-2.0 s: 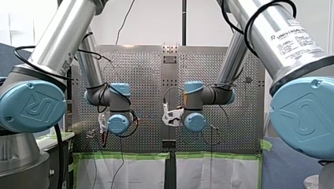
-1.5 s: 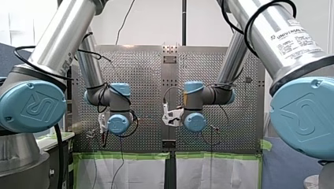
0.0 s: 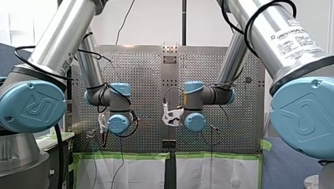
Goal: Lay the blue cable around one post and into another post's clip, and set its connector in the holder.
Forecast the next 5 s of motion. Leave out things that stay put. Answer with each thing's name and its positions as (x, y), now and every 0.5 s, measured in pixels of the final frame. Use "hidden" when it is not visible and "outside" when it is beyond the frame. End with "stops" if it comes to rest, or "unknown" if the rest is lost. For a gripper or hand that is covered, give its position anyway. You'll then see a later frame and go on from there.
robot's left gripper: (131, 115) (131, 115) (131, 115) (131, 115) (131, 115) (131, 115) (131, 115) (131, 115) (131, 115) (131, 115) (132, 123)
robot's right gripper: (181, 112) (181, 112) (181, 112) (181, 112) (181, 112) (181, 112) (181, 112) (181, 112) (181, 112) (181, 112) (182, 122)

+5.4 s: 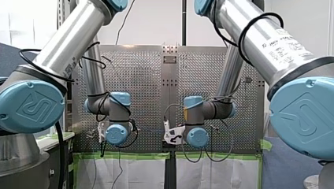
blue cable: (128, 132) (128, 132) (129, 132) (127, 125) (121, 117) (116, 107) (112, 97) (106, 89) (100, 82) (93, 76) (86, 71)
robot's left gripper: (132, 125) (132, 125) (133, 124) (134, 115) (127, 108) (123, 97) (119, 80) (112, 70) (105, 51) (99, 39) (92, 37)
robot's right gripper: (183, 130) (183, 131) (182, 130) (179, 118) (178, 102) (176, 82) (176, 64) (174, 52) (168, 45) (157, 48) (155, 36)

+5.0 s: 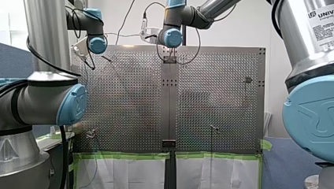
blue cable: (86, 71) (86, 71) (85, 75) (85, 79) (87, 81) (89, 83) (92, 84) (94, 85) (95, 81) (97, 77) (100, 69)
robot's left gripper: (92, 37) (92, 35) (91, 42) (89, 47) (90, 52) (93, 59) (93, 63) (95, 64) (95, 66) (98, 71) (99, 72)
robot's right gripper: (155, 36) (151, 35) (149, 37) (146, 42) (147, 45) (146, 51) (146, 56) (153, 61) (165, 72) (179, 71) (194, 77)

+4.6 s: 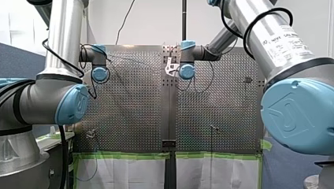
blue cable: (98, 76) (101, 68) (107, 61) (112, 60) (119, 67) (130, 75) (135, 83) (137, 91) (139, 95) (142, 96) (143, 98)
robot's left gripper: (99, 71) (99, 72) (99, 72) (100, 73) (102, 73) (102, 73) (103, 73) (105, 73) (107, 73) stops
robot's right gripper: (182, 71) (198, 77) (215, 75) (224, 82) (235, 103) (250, 125) (251, 131) (247, 137) stops

